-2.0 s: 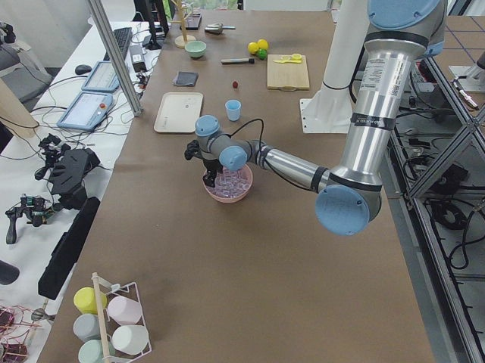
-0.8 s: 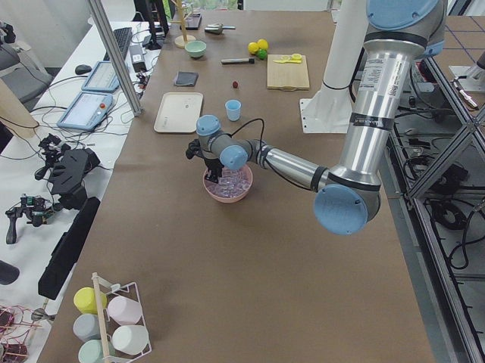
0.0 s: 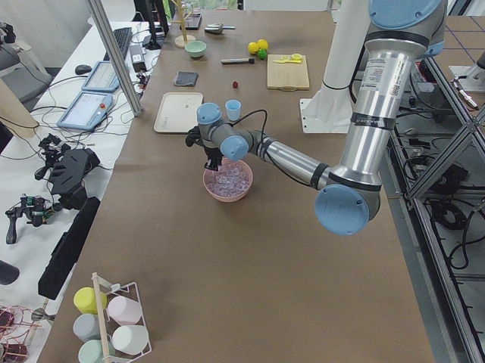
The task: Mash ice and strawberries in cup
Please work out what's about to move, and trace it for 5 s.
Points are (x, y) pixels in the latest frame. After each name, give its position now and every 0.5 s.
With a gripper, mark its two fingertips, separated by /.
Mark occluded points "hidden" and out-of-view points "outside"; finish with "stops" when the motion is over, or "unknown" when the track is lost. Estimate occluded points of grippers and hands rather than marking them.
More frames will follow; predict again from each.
clear ice cube: (211, 169) (216, 148) (221, 131) (227, 120) (234, 109) hidden hidden hidden hidden hidden hidden
robot's left gripper: (216, 171)/(219, 167) (216, 152)/(219, 147) (227, 128)/(228, 123) (233, 109)/(233, 105) (235, 105)/(235, 101) (236, 107)/(236, 98) (236, 112)/(237, 97) (226, 126)/(232, 114) (208, 168)/(219, 153) (213, 235)/(221, 211) (230, 265)/(237, 236)
robot's right gripper: (239, 9)/(238, 4) (239, 9)/(239, 4) (239, 9)/(239, 4) (239, 9)/(239, 4) (239, 9)/(239, 4) (239, 8)/(238, 3) (236, 8)/(236, 4) (231, 17)/(232, 13) (226, 38)/(228, 32) (227, 52)/(230, 46) (230, 62)/(233, 54)

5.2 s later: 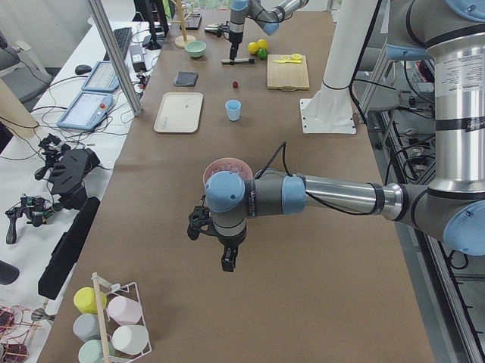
red strawberry: (235, 85) (235, 85) (235, 85) (235, 85) (235, 85) (235, 85) (233, 85) (230, 85) (227, 87) (228, 93) (232, 99)
robot's left gripper: (232, 266)/(238, 238) (232, 266)/(238, 238) (232, 266)/(238, 238) (232, 266)/(238, 237) (233, 266)/(239, 238) (233, 267)/(239, 239) (233, 267)/(239, 239) (233, 267)/(239, 238) (237, 269)/(242, 241) (242, 274)/(246, 245) (244, 278)/(248, 249)
robot's right gripper: (232, 65)/(234, 57) (232, 73)/(235, 65) (229, 82)/(233, 74) (230, 86)/(233, 78) (233, 89)/(236, 81) (235, 90)/(237, 84) (235, 88)/(236, 85) (230, 88)/(231, 85) (227, 90)/(228, 87) (229, 97)/(229, 94) (233, 103)/(233, 100)

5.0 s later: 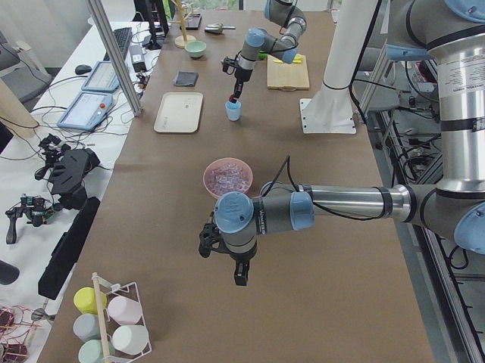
robot's left gripper: (244, 279)/(248, 249) (245, 279)/(249, 250) (246, 281)/(250, 252) (245, 282)/(246, 253) (242, 275)/(243, 247) (237, 273)/(240, 244) (235, 273)/(238, 244) (235, 275)/(238, 246) (235, 279)/(238, 250) stops
robot's right gripper: (233, 103)/(233, 100) (231, 102)/(232, 95) (232, 96)/(234, 87) (229, 83)/(230, 73) (227, 63)/(227, 53) (228, 56)/(228, 46) (227, 56)/(227, 47) (229, 58)/(230, 50) (232, 65)/(233, 57) stops

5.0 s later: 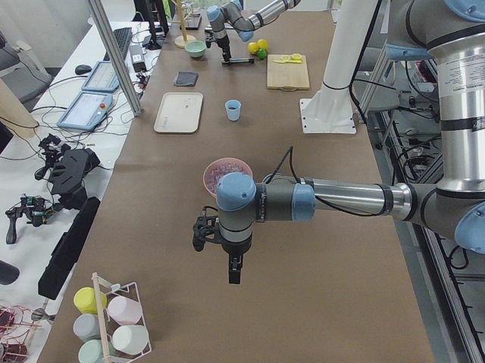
metal muddler with black tip: (238, 61) (238, 62) (238, 62) (234, 61) (232, 60) (229, 59) (227, 60) (226, 62) (227, 70) (227, 78) (229, 86)
robot's left gripper: (235, 280)/(238, 252) (235, 281)/(238, 252) (235, 280)/(238, 252) (235, 281)/(238, 252) (236, 284)/(239, 255) (238, 287)/(240, 258) (238, 288)/(240, 259) (239, 288)/(241, 259) stops
robot's right gripper: (230, 65)/(230, 58) (229, 64)/(230, 59) (229, 64)/(229, 61) (225, 63)/(225, 61) (223, 63)/(222, 61) (221, 62)/(219, 60) (220, 59)/(217, 57) (219, 63)/(216, 61) (220, 69)/(216, 67) (224, 74)/(219, 72) (224, 81)/(220, 79)

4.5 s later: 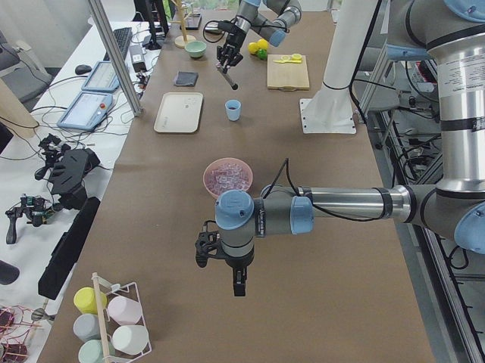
metal muddler with black tip: (227, 77) (229, 85) (230, 93) (231, 94) (232, 94) (231, 94) (230, 96) (230, 94) (230, 77) (230, 61) (232, 56)
robot's left gripper: (241, 291)/(242, 262) (241, 292)/(242, 262) (241, 292)/(242, 262) (241, 291)/(242, 262) (241, 292)/(242, 262) (241, 292)/(242, 262) (240, 291)/(242, 262) (240, 291)/(242, 262) (240, 291)/(242, 262) (239, 283)/(241, 254) (236, 270)/(238, 241)
robot's right gripper: (223, 73)/(219, 72) (225, 80)/(220, 78) (228, 86)/(224, 84) (233, 91)/(229, 89) (229, 87)/(225, 85) (227, 85)/(222, 83) (228, 90)/(223, 88) (227, 90)/(223, 88) (223, 76)/(219, 74) (222, 57)/(219, 55) (227, 41)/(225, 40)

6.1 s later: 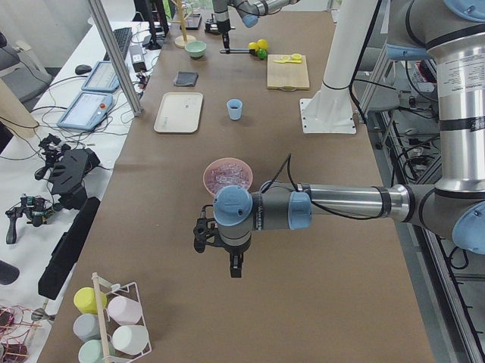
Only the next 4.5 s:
metal muddler with black tip: (238, 51) (237, 55) (236, 58) (237, 60) stops
robot's right gripper: (229, 53)/(229, 51) (227, 59)/(227, 57) (227, 61)/(228, 59) (229, 63)/(229, 61) (229, 64)/(229, 62) (229, 65)/(229, 61) (228, 65)/(227, 57) (222, 57)/(223, 50) (225, 40)/(224, 33) (237, 21)/(237, 14)

